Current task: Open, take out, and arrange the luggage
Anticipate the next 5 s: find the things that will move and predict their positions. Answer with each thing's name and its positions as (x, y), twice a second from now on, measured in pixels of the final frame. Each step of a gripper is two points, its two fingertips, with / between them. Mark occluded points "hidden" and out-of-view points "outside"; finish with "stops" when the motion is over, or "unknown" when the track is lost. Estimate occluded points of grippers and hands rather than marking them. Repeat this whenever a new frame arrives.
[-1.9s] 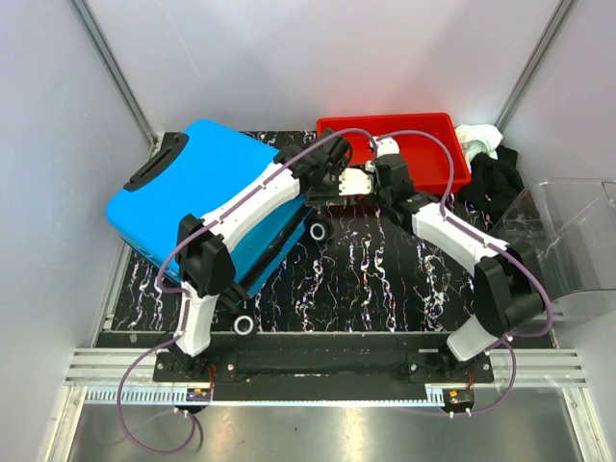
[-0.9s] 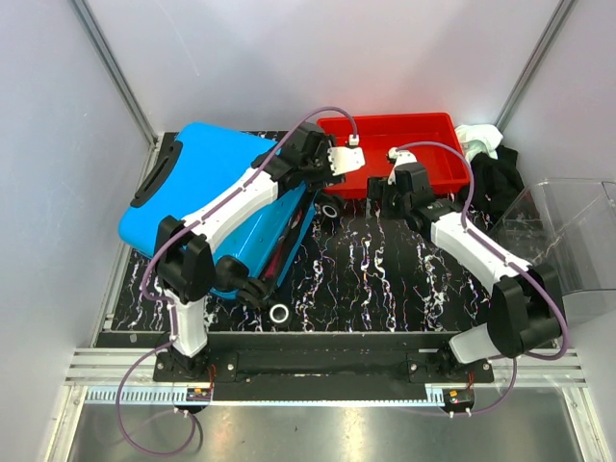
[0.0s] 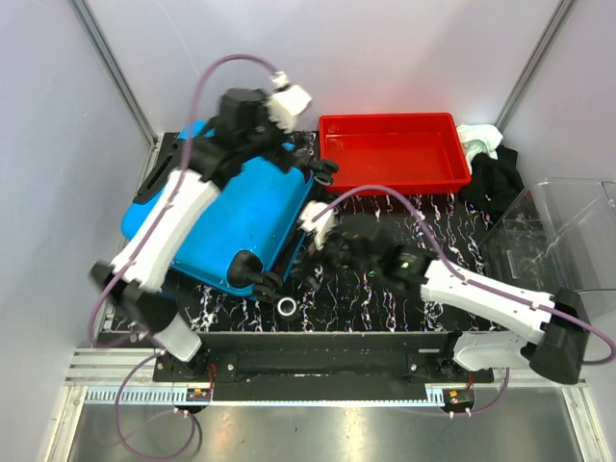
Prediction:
blue hard-shell suitcase: (221, 207) (221, 207) (221, 207) (221, 204) (221, 203) (221, 203) (221, 203) (225, 203) (234, 204) (236, 201) (230, 190)
robot's left gripper: (267, 125)/(296, 151) (178, 199)/(213, 214) (146, 218)/(185, 228) (159, 225)/(196, 240) (188, 234)/(213, 258) (143, 221)/(182, 231) (134, 201)/(167, 204) (131, 188)/(163, 190) (171, 199)/(197, 208) (195, 229)/(216, 247) (228, 272)/(237, 303)
robot's right gripper: (291, 273)/(309, 242) (253, 294)/(271, 265) (249, 294)/(262, 275) (252, 282)/(263, 267) (242, 184)/(242, 184) (234, 268)/(253, 236) (246, 282)/(262, 257) (253, 281)/(265, 259) (287, 277)/(299, 255) (270, 264)/(283, 244) (258, 251)/(273, 232)

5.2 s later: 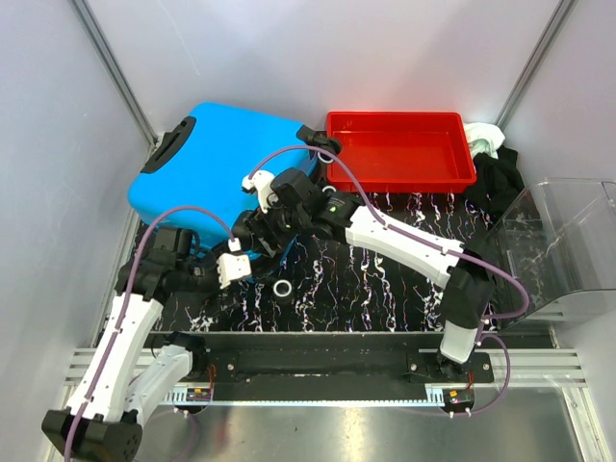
blue hard-shell suitcase: (227, 185) (226, 176) (227, 170) (227, 166) (227, 164) (226, 168) (224, 172) (225, 169) (229, 162) (232, 155) (230, 151)
red plastic tray: (398, 152) (404, 152) (406, 152) (407, 153) (408, 154) (409, 157) stops
pink camouflage pants: hidden hidden hidden hidden hidden (244, 190) (242, 195) stops
robot's left gripper: (234, 272)/(239, 305) (246, 263)/(245, 297) (248, 251)/(249, 285) (250, 242)/(250, 274) (251, 244)/(251, 246) (249, 254)/(249, 256) (248, 262)/(248, 265) (250, 266)/(250, 269) (254, 269)/(255, 272) (249, 282)/(250, 284) (256, 274)/(257, 277)
robot's right gripper: (254, 248)/(270, 229) (251, 239)/(268, 222) (250, 228)/(268, 212) (251, 223)/(270, 207) (250, 218)/(270, 203) (244, 208)/(264, 192) (244, 210)/(264, 195) (245, 199)/(266, 186) (261, 138)/(285, 129) (277, 68)/(297, 59) (265, 71)/(281, 58)

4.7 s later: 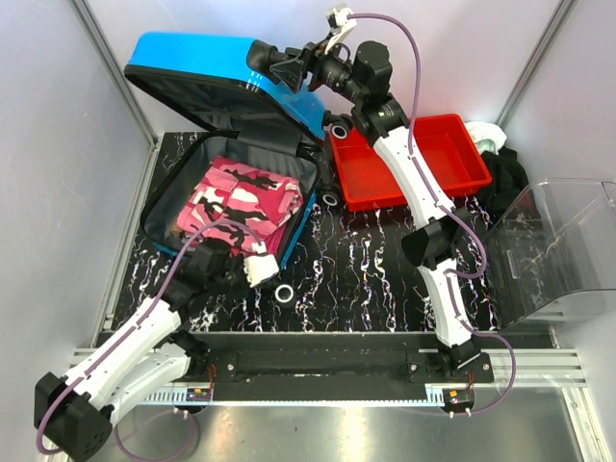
blue hard-shell suitcase: (234, 152) (227, 150) (223, 140) (229, 131) (234, 134) (234, 134) (232, 129) stops
red plastic tray: (408, 162) (408, 162) (408, 162) (408, 162) (408, 162) (408, 162) (408, 162) (408, 162) (406, 165) (401, 170) (398, 170)
pink camouflage pants: (241, 203) (243, 195) (243, 190) (237, 200) (237, 202) (238, 202) (235, 197) stops
robot's left gripper: (252, 279)/(253, 281) (268, 261)/(269, 263) (281, 248)/(282, 250) (272, 265)/(273, 268) (272, 266)/(274, 269) (277, 264)/(278, 266) (280, 249)/(281, 251) (260, 234)/(271, 254) (253, 232)/(266, 255) (232, 227)/(251, 247) (208, 217)/(233, 230)
robot's right gripper: (270, 68)/(287, 56) (268, 67)/(283, 55) (288, 49)/(304, 46) (316, 37)/(335, 44) (325, 54)/(351, 61) (332, 65)/(361, 65) (352, 151)/(383, 148) (344, 188)/(369, 183) (339, 199)/(353, 196) (332, 223)/(338, 222) (318, 203)/(325, 204)

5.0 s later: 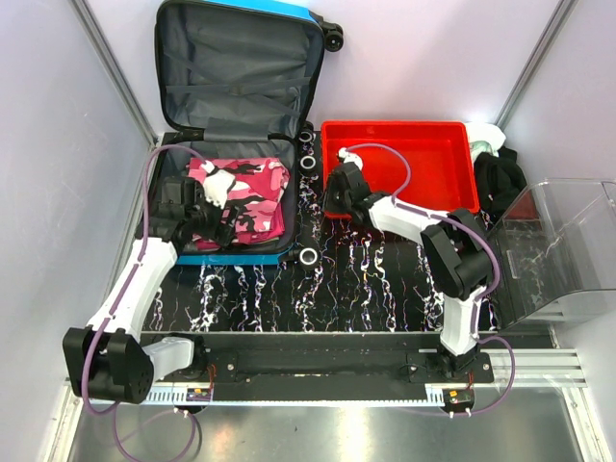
red plastic tray: (398, 169) (391, 177) stops
pink camouflage pants: (235, 196) (235, 196) (234, 196) (234, 196) (234, 196) (234, 196) (234, 196) (240, 196) (247, 198) stops
robot's left gripper: (209, 218)/(233, 231) (175, 212)/(202, 209) (172, 211)/(194, 205) (191, 213)/(204, 209) (198, 213)/(213, 209) (191, 210)/(209, 207) (189, 215)/(209, 210) (208, 215)/(222, 212) (214, 212)/(230, 210) stops
robot's right gripper: (319, 204)/(325, 205) (305, 189)/(319, 192) (258, 182)/(278, 182) (252, 197)/(273, 198) (251, 204)/(272, 203) (253, 207)/(274, 203) (253, 209)/(274, 204) (261, 207)/(282, 204) (266, 203)/(287, 202) (268, 202)/(289, 201) (269, 196)/(293, 197)

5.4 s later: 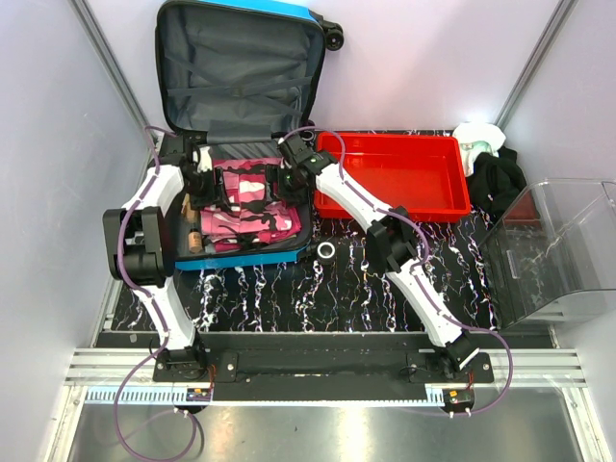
pink camouflage pants: (247, 198) (250, 198) (249, 196) (246, 197) (240, 204) (233, 210) (233, 210) (233, 210) (233, 210) (237, 200) (252, 184)
robot's left gripper: (216, 211)/(231, 208) (230, 205)/(232, 204) (231, 199)/(233, 198) (220, 197)/(223, 196) (209, 203)/(212, 203) (202, 218)/(205, 218) (202, 217)/(205, 218) (202, 218)/(205, 218) (202, 218)/(205, 218) (207, 212)/(210, 213) (222, 196)/(225, 196)
robot's right gripper: (263, 206)/(284, 207) (268, 207)/(278, 207) (262, 206)/(282, 206) (257, 193)/(278, 195) (266, 185)/(287, 189) (256, 172)/(278, 171) (259, 185)/(271, 184) (251, 191)/(264, 188) (263, 187)/(263, 187) (258, 166)/(259, 166) (273, 141)/(273, 140)

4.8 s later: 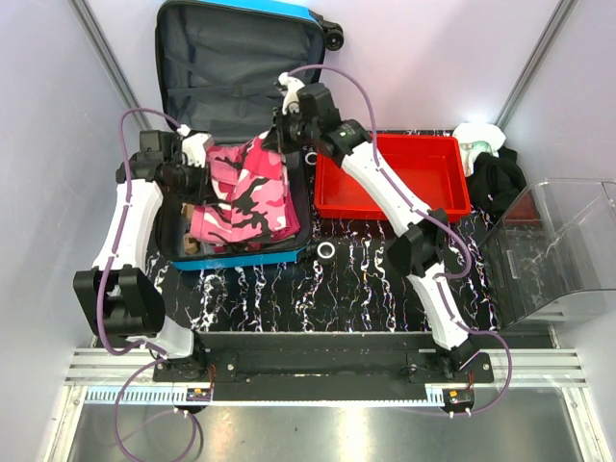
pink camouflage pants: (241, 193) (264, 175) (317, 154) (377, 147) (368, 164) (368, 172) (368, 177) stops
robot's left gripper: (214, 201)/(217, 202) (233, 184)/(236, 185) (294, 157)/(297, 158) (352, 150)/(354, 151) (344, 165)/(347, 166) (339, 179)/(342, 179) (326, 167)/(340, 172) (338, 153)/(345, 156) (327, 165)/(334, 167) (247, 144)/(269, 149) (186, 214)/(210, 210)
robot's right gripper: (263, 145)/(264, 145) (284, 135)/(284, 135) (345, 105)/(346, 105) (407, 97)/(408, 97) (397, 128)/(398, 128) (397, 143)/(398, 143) (405, 137)/(424, 138) (389, 158)/(395, 159) (396, 159)/(405, 161) (351, 132)/(367, 135) (252, 185)/(272, 180)

